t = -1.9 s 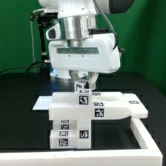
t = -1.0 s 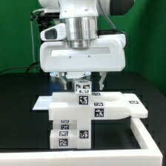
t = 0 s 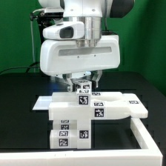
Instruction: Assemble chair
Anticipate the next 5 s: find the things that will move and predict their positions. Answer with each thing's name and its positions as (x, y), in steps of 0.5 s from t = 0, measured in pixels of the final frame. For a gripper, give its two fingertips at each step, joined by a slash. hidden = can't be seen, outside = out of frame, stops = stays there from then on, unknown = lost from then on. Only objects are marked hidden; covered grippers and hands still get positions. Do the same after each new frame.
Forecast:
white chair assembly: (89, 115) (89, 115) (87, 115) (86, 115) (86, 115) (86, 115) (86, 115) (86, 115) (85, 115) (84, 115) (83, 114)
gripper: (73, 91)/(91, 88) (77, 90)/(87, 89) (77, 89)/(88, 89) (79, 89)/(89, 90) (75, 88)/(95, 91) (71, 89)/(98, 90) (73, 91)/(97, 88) (76, 91)/(89, 88) (77, 90)/(88, 89) (77, 90)/(88, 90) (78, 89)/(88, 90)

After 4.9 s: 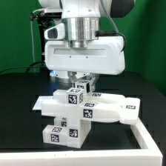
white chair assembly: (83, 114) (83, 114) (83, 114) (83, 114) (82, 114) (81, 114) (80, 114) stops
gripper: (79, 89)/(88, 90) (72, 89)/(96, 90) (71, 90)/(97, 89) (72, 90)/(95, 87) (78, 91)/(89, 88) (78, 90)/(87, 89) (77, 90)/(88, 90) (77, 90)/(88, 90) (81, 90)/(89, 91) (76, 89)/(98, 92) (74, 91)/(100, 91)

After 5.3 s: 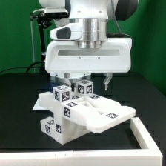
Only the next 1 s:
white chair assembly: (80, 113) (77, 111) (74, 110)
gripper: (74, 91)/(100, 90) (75, 91)/(95, 89) (79, 91)/(89, 90)

